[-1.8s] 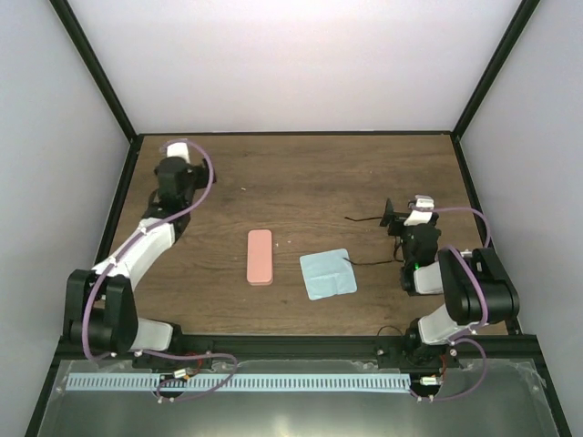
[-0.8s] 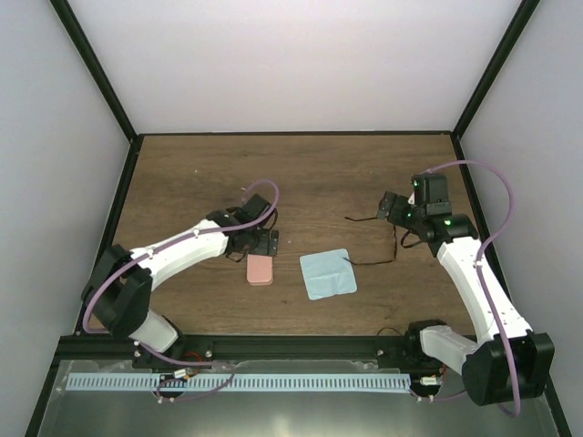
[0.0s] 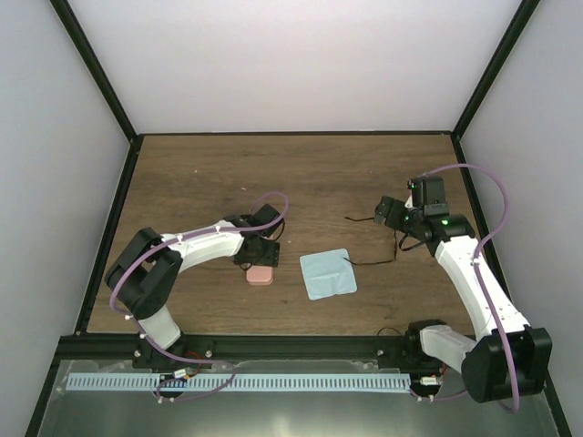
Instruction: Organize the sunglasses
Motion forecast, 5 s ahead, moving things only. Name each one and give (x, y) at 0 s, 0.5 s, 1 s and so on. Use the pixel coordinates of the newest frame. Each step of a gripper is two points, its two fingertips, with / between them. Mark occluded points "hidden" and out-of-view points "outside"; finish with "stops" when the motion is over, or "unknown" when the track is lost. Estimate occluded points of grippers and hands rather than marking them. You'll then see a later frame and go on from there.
pink glasses case: (260, 257) (275, 244) (294, 230) (291, 221) (271, 241) (264, 249) stops
robot's left gripper: (250, 258)/(273, 260) (263, 249)/(285, 249) (294, 233)/(308, 230) (294, 226)/(310, 222) (253, 249)/(276, 247) (240, 232)/(271, 229) (195, 256)/(223, 241) stops
robot's right gripper: (377, 208)/(409, 220) (354, 205)/(380, 215) (326, 203)/(343, 213) (316, 207)/(333, 217) (320, 210)/(340, 221) (306, 217)/(335, 224) (259, 230)/(291, 225) (251, 240)/(281, 233) (250, 250)/(278, 244) stops

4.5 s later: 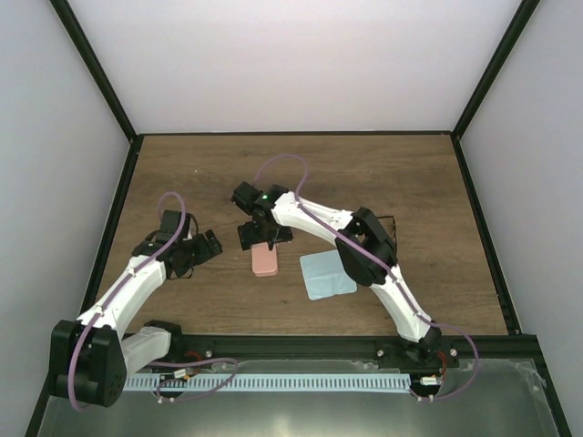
pink glasses case: (263, 249) (263, 249) (264, 249) (261, 243) (261, 230) (263, 227) (262, 228) (265, 238) (266, 250) stops
robot's left gripper: (193, 260)/(220, 245) (194, 260)/(221, 245) (194, 260)/(222, 245) (219, 248)/(240, 235) (239, 236)/(254, 227) (241, 235)/(256, 226) (238, 247)/(255, 236) (225, 226)/(247, 214) (218, 244)/(244, 233) (228, 237)/(247, 234) (241, 231)/(255, 232)
robot's right gripper: (248, 247)/(279, 240) (250, 249)/(280, 243) (253, 248)/(276, 243) (257, 233)/(279, 234) (253, 225)/(270, 229) (256, 218)/(270, 223) (259, 219)/(272, 224) (262, 230)/(274, 235) (260, 242)/(277, 249) (265, 242)/(286, 245) (272, 232)/(296, 234)

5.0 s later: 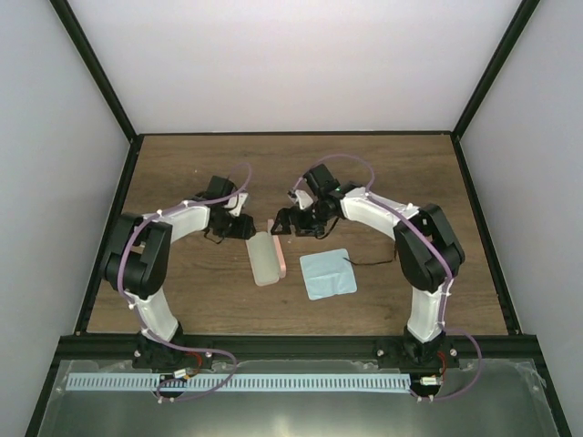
pink glasses case: (266, 254) (269, 253) (271, 240) (266, 225) stops
light blue cleaning cloth: (328, 274) (328, 274) (328, 274) (328, 274) (328, 274) (328, 274) (328, 274) (328, 274) (320, 279) (312, 281) (312, 281)
robot's left gripper: (241, 231)/(255, 232) (253, 234)/(258, 235) (246, 243)/(246, 243) (240, 234)/(241, 234) (220, 231)/(246, 228) (270, 238)/(293, 239) (307, 275)/(328, 281) (318, 282)/(335, 286) (306, 287)/(323, 293) (297, 279)/(317, 287) (266, 268)/(297, 267)
robot's right gripper: (273, 232)/(297, 233) (285, 223)/(309, 227) (290, 218)/(316, 222) (300, 221)/(325, 225) (309, 232)/(336, 237) (342, 234)/(356, 240) (371, 232)/(383, 240) (371, 228)/(382, 236) (369, 225)/(381, 233) (350, 227)/(365, 234) (323, 244)/(341, 246)

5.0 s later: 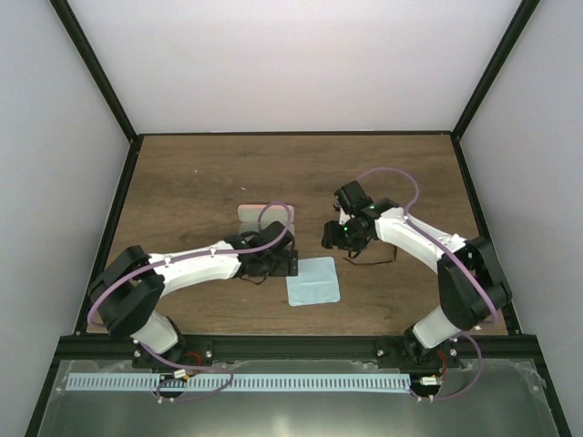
robot's left gripper: (268, 267)/(298, 266) (260, 270)/(291, 267) (257, 272)/(288, 269) (258, 272)/(289, 269) (260, 271)/(290, 268) (275, 264)/(293, 264) (286, 263)/(293, 264) (291, 264)/(292, 264) (290, 264)/(290, 264) (289, 265)/(289, 265) (292, 261)/(292, 261)
robot's right gripper: (323, 243)/(341, 245) (322, 259)/(338, 259) (327, 261)/(337, 261) (330, 259)/(334, 259) (329, 258)/(329, 258) stops

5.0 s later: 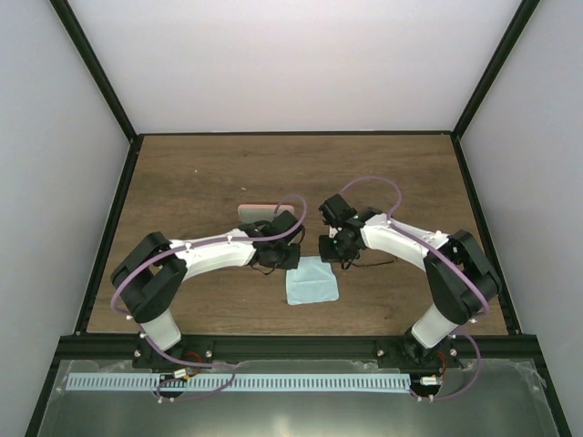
robot's left gripper: (292, 261)/(292, 261) (289, 268)/(290, 268) (294, 274)/(294, 274) (292, 281)/(292, 281) (293, 287)/(293, 287) (292, 290)/(292, 290) (287, 289)/(298, 293) (287, 283)/(301, 288) (283, 294)/(299, 298) stops
robot's right gripper: (327, 258)/(327, 258) (329, 264)/(329, 264) (333, 270)/(333, 270) (334, 276)/(334, 276) (333, 282)/(333, 282) (333, 286)/(333, 286) (331, 286)/(336, 286) (327, 280)/(332, 280) (328, 285)/(339, 284) (333, 289)/(335, 288) (334, 288)/(334, 288)

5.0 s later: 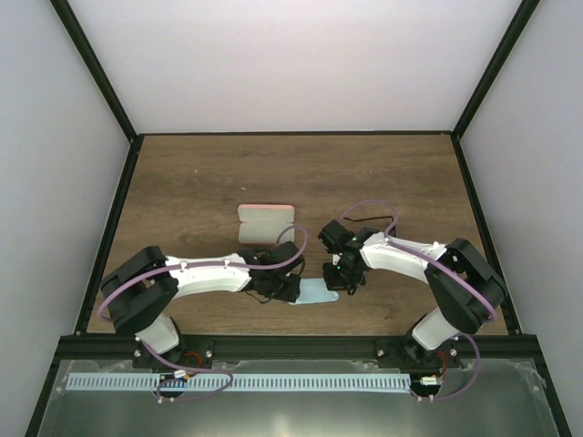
light blue cleaning cloth: (313, 290) (313, 290) (312, 290) (300, 270) (284, 246) (272, 232) (270, 231) (268, 231) stops
robot's left gripper: (287, 293)/(298, 296) (293, 294)/(296, 295) (292, 294)/(292, 294) (290, 274)/(290, 274) (271, 244)/(271, 244) (261, 228)/(261, 228) (257, 228)/(257, 228) (254, 227)/(254, 227) (251, 230)/(251, 230) (248, 231)/(248, 231) (248, 234)/(248, 234)
robot's right gripper: (334, 288)/(334, 288) (334, 288)/(334, 288) (333, 288)/(333, 288) (319, 267)/(319, 267) (294, 240)/(294, 240) (281, 226)/(281, 226) stops

